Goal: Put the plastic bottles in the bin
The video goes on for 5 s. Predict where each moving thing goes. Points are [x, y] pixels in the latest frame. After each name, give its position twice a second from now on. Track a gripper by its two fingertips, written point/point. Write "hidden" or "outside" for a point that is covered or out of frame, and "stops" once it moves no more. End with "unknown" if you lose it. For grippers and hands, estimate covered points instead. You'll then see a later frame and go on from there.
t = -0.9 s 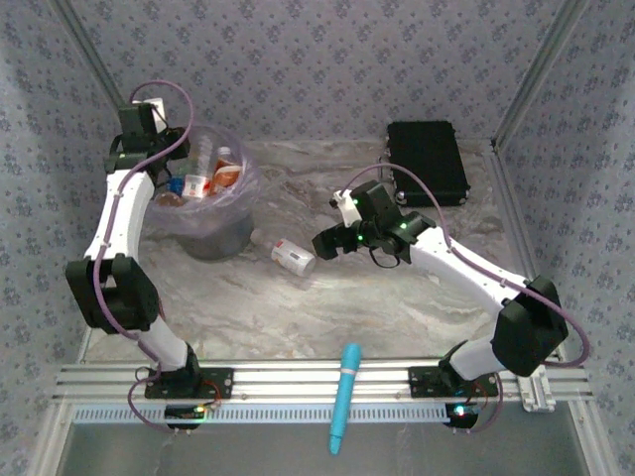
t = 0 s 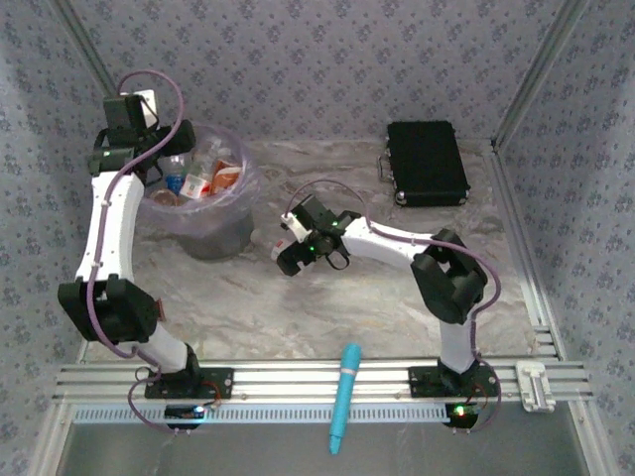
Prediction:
clear plastic bottle with white label: [284, 252] [284, 252] [293, 238] [315, 209] [344, 192] [352, 188] [343, 177] [331, 164] [319, 150] [291, 177] [282, 185]
bin with purple liner: [196, 191] [196, 191] [196, 191] [196, 191] [196, 191] [196, 191] [227, 196] [266, 201] [305, 206] stops
robot's left gripper: [148, 139]/[184, 132] [155, 153]/[188, 138] [182, 160]/[212, 145] [135, 152]/[167, 131] [98, 173]/[120, 143] [131, 174]/[148, 147] [153, 167]/[173, 143] [211, 169]/[234, 151] [254, 177]/[278, 164] [225, 152]/[250, 137] [236, 162]/[263, 149]
robot's right gripper: [286, 264]/[311, 244] [287, 266]/[309, 250] [293, 261]/[311, 249] [318, 234]/[337, 224] [347, 220]/[367, 212] [356, 218]/[376, 211] [356, 207]/[376, 200] [348, 187]/[368, 180] [321, 180]/[340, 172] [299, 202]/[322, 192] [288, 189]/[314, 175]

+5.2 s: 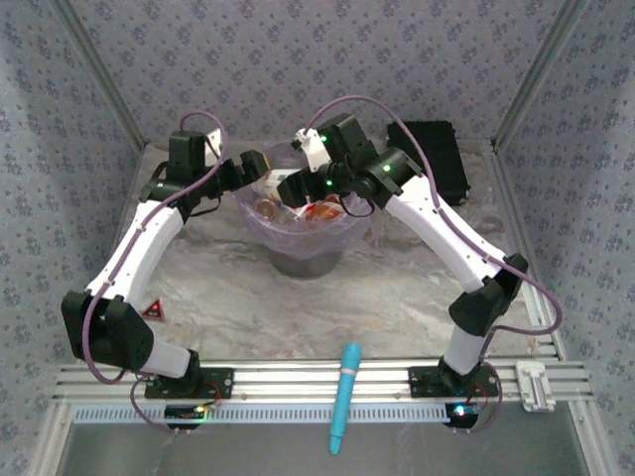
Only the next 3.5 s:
robot's left gripper: [237, 178]/[264, 165] [238, 177]/[264, 163] [238, 174]/[264, 160] [210, 144]/[241, 132] [156, 198]/[192, 185] [154, 238]/[188, 225] [163, 234]/[196, 223] [177, 233]/[210, 228]
robot's right gripper: [283, 191]/[307, 180] [282, 196]/[302, 185] [292, 209]/[322, 191] [328, 173]/[364, 161] [399, 198]/[438, 196] [423, 230]/[459, 232] [423, 226]/[458, 227] [428, 227]/[462, 229]

